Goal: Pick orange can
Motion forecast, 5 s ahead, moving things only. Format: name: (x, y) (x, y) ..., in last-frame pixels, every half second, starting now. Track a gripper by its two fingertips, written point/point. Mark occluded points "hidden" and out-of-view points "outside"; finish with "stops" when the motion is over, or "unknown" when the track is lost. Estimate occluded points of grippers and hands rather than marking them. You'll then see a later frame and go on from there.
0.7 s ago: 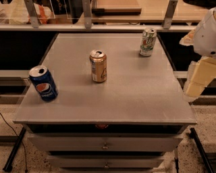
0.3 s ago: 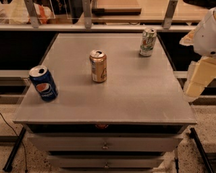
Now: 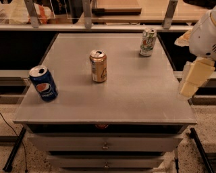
orange can: (99, 66) (99, 66) (99, 66) (99, 66) (99, 66) (99, 66) (99, 66) (99, 66) (98, 65) (98, 63) (102, 58)
robot gripper with beige fingers: (182, 97)/(175, 43) (156, 96)/(154, 51) (137, 93)/(141, 54) (123, 87)/(133, 54) (115, 79)/(130, 50) (106, 73)/(121, 44) (98, 70)/(112, 42) (90, 69)/(102, 43) (86, 66)/(95, 46) (86, 63)/(91, 48) (91, 56)/(96, 43)

